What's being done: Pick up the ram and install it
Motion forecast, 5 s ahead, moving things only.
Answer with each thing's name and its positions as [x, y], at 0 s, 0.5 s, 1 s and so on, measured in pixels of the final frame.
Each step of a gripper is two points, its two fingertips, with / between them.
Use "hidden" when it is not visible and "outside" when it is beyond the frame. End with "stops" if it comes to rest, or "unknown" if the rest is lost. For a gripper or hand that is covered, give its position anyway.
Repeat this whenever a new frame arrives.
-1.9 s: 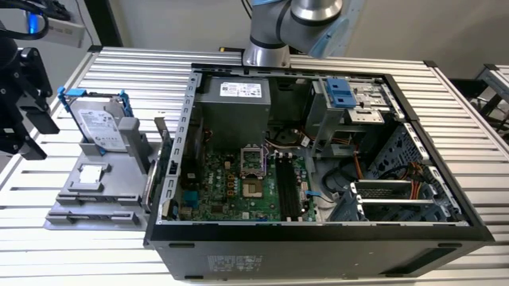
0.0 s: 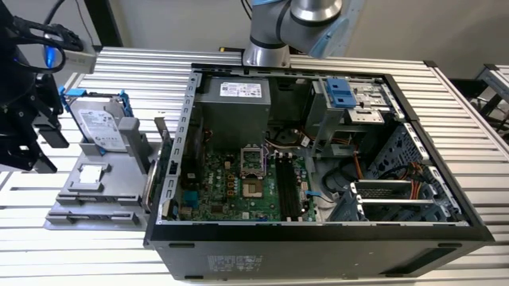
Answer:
gripper: [62, 127]/[36, 179] [64, 131]/[39, 183] [67, 134]/[42, 185] [69, 137]/[45, 188] [71, 140]/[47, 191] [73, 143]/[50, 194] [75, 146]/[53, 196] [77, 149]/[56, 199] [80, 153]/[58, 202] [82, 157]/[60, 206] [85, 160]/[62, 208]

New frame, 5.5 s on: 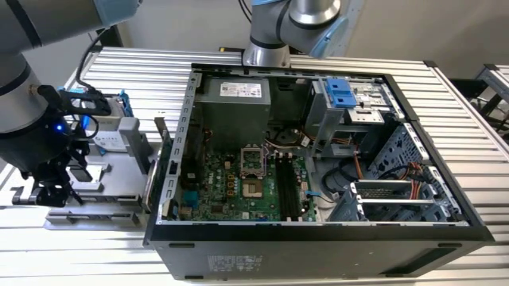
gripper: [87, 163]/[65, 212] [88, 168]/[67, 216] [90, 171]/[70, 219] [92, 174]/[73, 221] [94, 177]/[75, 225] [95, 181]/[77, 229] [96, 185]/[78, 232] [98, 188]/[81, 234] stops

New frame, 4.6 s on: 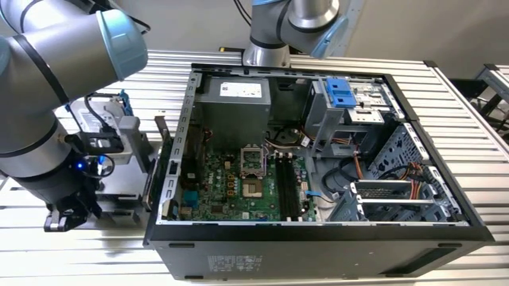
RAM stick: [92, 217] [92, 217] [92, 217] [92, 217] [91, 216] [90, 214] [89, 213] [86, 211] [84, 208] [81, 205] [79, 203]
gripper: [98, 188]/[81, 235] [98, 189]/[81, 236] [93, 215]/[93, 215] [93, 215]/[93, 215] [92, 214]/[92, 214] [90, 212]/[90, 212] [88, 210]/[88, 210] [86, 208]/[86, 208] [85, 206]/[85, 206] [82, 203]/[82, 203] [80, 201]/[80, 201]

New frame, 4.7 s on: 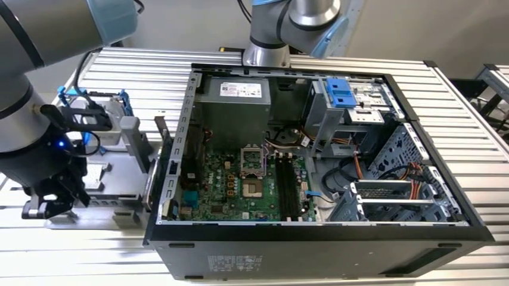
RAM stick: [80, 204] [77, 202] [74, 198] [69, 192] [64, 185] [59, 179] [54, 174] [50, 168] [45, 163] [40, 157] [35, 151]
gripper: [81, 202]/[81, 202] [80, 200]/[80, 200] [74, 194]/[74, 194] [69, 189]/[69, 189] [64, 183]/[64, 183] [59, 177]/[59, 177] [54, 171]/[54, 171] [48, 165]/[48, 165] [43, 159]/[43, 159] [38, 153]/[38, 153] [32, 147]/[32, 147]

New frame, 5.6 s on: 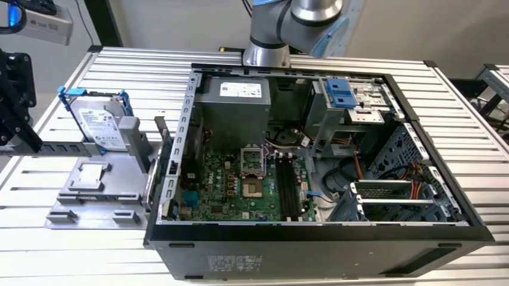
RAM stick: [33, 149] [38, 149] [42, 146] [45, 143] [46, 142] [58, 141] [76, 142] [93, 142] [111, 142] [131, 142] [151, 142]
gripper: [31, 146]/[31, 146] [36, 146]/[36, 146] [46, 145]/[46, 145] [44, 138]/[44, 138] [45, 138]/[45, 138] [62, 138]/[62, 138] [80, 138]/[80, 138] [99, 139]/[99, 139] [118, 139]/[118, 139] [137, 139]/[137, 139] [156, 140]/[156, 140]

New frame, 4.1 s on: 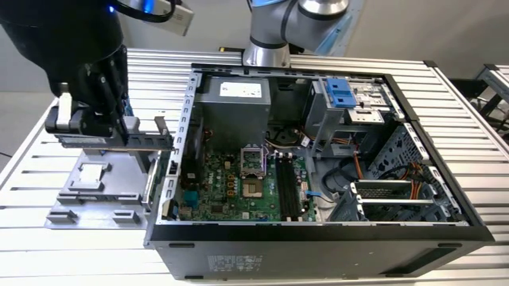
RAM stick: [115, 142] [135, 142] [155, 142] [174, 142] [190, 142] [208, 142] [227, 142] [244, 142] [262, 142] [279, 142] [296, 141]
gripper: [121, 139]/[121, 139] [141, 139]/[141, 139] [160, 140]/[160, 140] [179, 140]/[179, 140] [198, 140]/[198, 140] [216, 140]/[216, 140] [234, 141]/[234, 141] [252, 141]/[252, 141] [268, 141]/[268, 141] [282, 141]/[282, 141] [296, 141]/[296, 141]

